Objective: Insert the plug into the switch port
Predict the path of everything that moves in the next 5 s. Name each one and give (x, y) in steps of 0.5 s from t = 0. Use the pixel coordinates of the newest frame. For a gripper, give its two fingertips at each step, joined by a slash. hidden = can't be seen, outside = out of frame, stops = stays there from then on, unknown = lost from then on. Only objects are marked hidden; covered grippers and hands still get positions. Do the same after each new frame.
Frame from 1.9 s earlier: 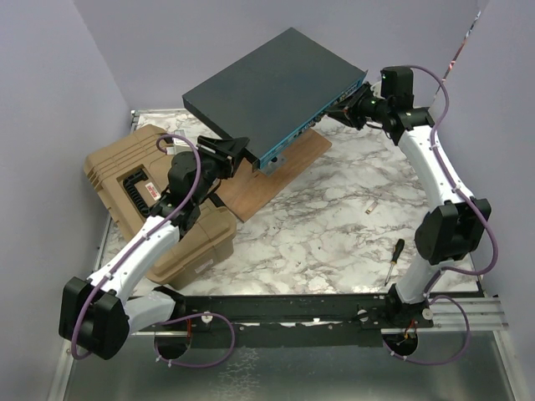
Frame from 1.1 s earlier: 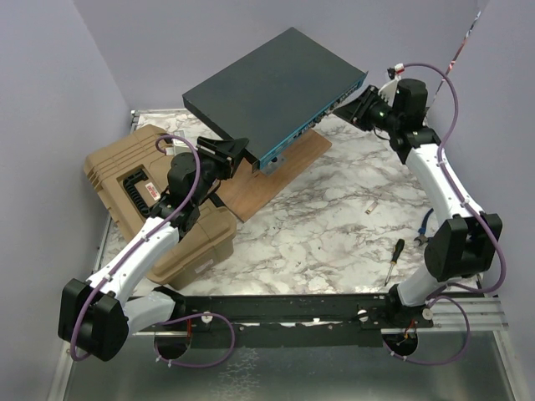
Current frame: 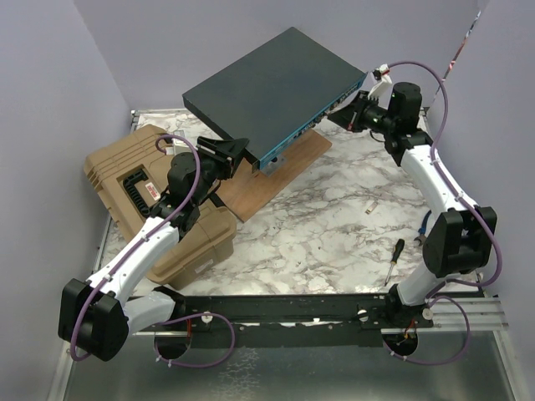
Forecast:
small silver plug module: (371, 207) (371, 207) (371, 207) (371, 207) (371, 207) (371, 207) (371, 207) (371, 207) (371, 207) (368, 199) (357, 177)
robot's left gripper: (242, 149)/(244, 139) (242, 149)/(244, 139) (242, 148)/(245, 139) (239, 150)/(242, 142) (236, 155)/(237, 153) (217, 160)/(229, 148) (186, 157)/(212, 147) (178, 168)/(207, 160) (178, 165)/(208, 160) (195, 153)/(226, 159) (231, 147)/(255, 163)
robot's right gripper: (329, 116)/(329, 116) (328, 114)/(328, 114) (325, 113)/(325, 113) (326, 112)/(326, 112) (326, 112)/(328, 112) (336, 112)/(351, 112) (364, 147)/(390, 153) (367, 200)/(384, 209) (368, 207)/(380, 216) (368, 205)/(369, 206) (360, 177)/(361, 177)

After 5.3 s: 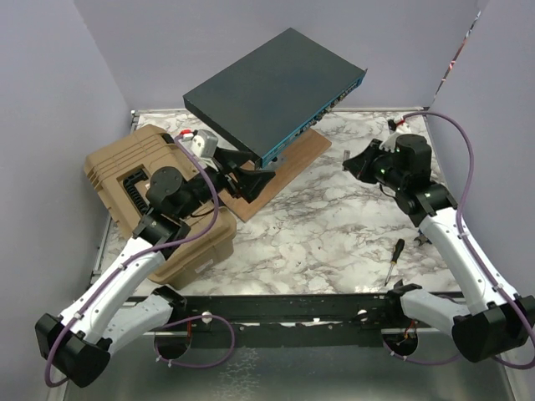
small silver plug module: (346, 160) (332, 157) (332, 158) (332, 158) (329, 158) (316, 151) (291, 137) (304, 176) (306, 187) stops
robot's left gripper: (253, 154)/(274, 170) (290, 164)/(313, 179) (310, 170)/(329, 177) (318, 166)/(333, 171) (326, 164)/(327, 164) (313, 158)/(313, 158) (286, 139)/(286, 139) (297, 179)/(297, 179) (298, 188)/(298, 188) stops
robot's right gripper: (347, 163)/(347, 163) (334, 157)/(334, 158) (333, 159)/(333, 160) (331, 161)/(331, 162) (329, 162)/(329, 162) (327, 160)/(332, 163) (327, 174)/(341, 156) (322, 195)/(326, 172) (318, 197)/(319, 181) (312, 195)/(312, 184) (310, 190)/(310, 188)

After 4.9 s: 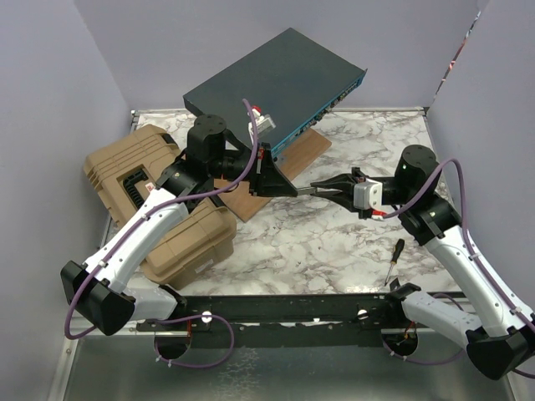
small silver plug module: (306, 190) (308, 187) (317, 169) (320, 149) (315, 140) (312, 137) stops
robot's left gripper: (297, 191)/(297, 191) (282, 162)/(294, 172) (232, 142)/(259, 140) (234, 149)/(251, 136) (242, 143)/(253, 127) (247, 140)/(254, 127) stops
robot's right gripper: (310, 190)/(310, 188) (314, 188)/(314, 186) (324, 170)/(325, 169) (324, 152)/(326, 151) (318, 144)/(319, 143) (315, 141)/(316, 140) stops

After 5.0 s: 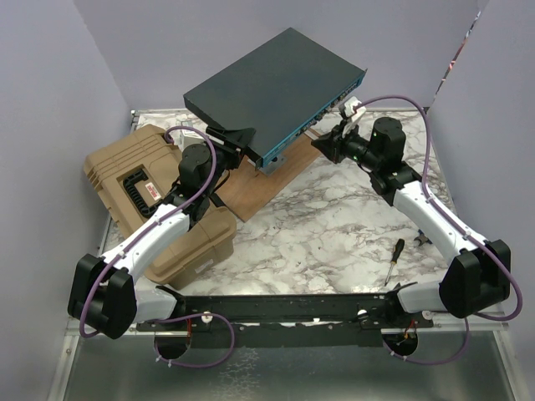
small silver plug module: (312, 135) (312, 136) (311, 134) (309, 133) (308, 133) (308, 132) (305, 131) (303, 130) stops
robot's right gripper: (314, 140)/(315, 139) (315, 140)/(316, 139) (311, 141)/(312, 140) (306, 136)/(307, 136) (299, 134)/(306, 129) (312, 134)/(312, 134) (306, 138)/(306, 138) (305, 133)/(305, 133) (303, 132)/(303, 132) (334, 133)/(337, 131) (340, 122)/(349, 116)

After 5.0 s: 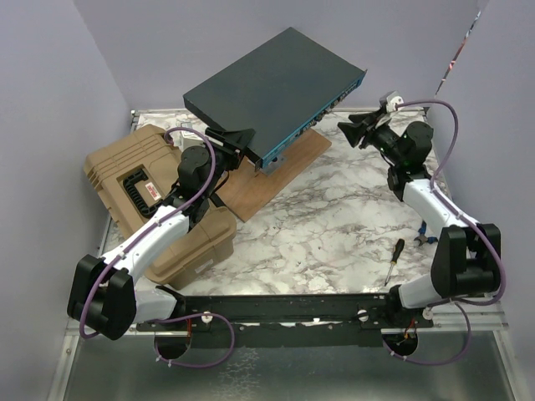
robot's right gripper: (340, 122)/(349, 116) (334, 113)/(341, 107) (338, 107)/(342, 109) (332, 107)/(335, 112) (326, 111)/(327, 114) (326, 111)/(327, 113) (331, 111)/(332, 113) (337, 101)/(339, 104) (332, 108)/(334, 112) stops

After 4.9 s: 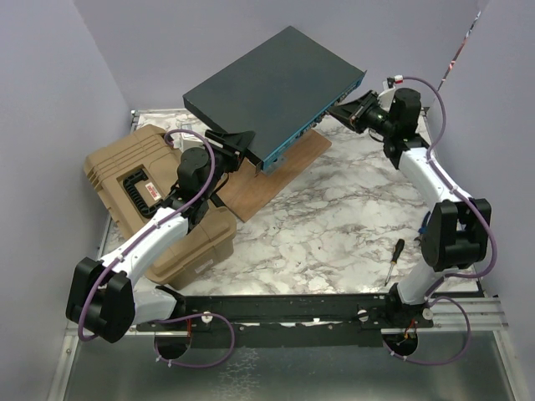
robot's right gripper: (330, 110)/(330, 111) (335, 110)/(337, 112) (330, 115)/(333, 121) (328, 109)/(329, 114) (326, 112)/(327, 116) (326, 113)/(326, 114) (328, 113)/(329, 114) (338, 108)/(338, 108) (337, 129)/(345, 127) (337, 121)/(346, 114) (326, 123)/(333, 116)

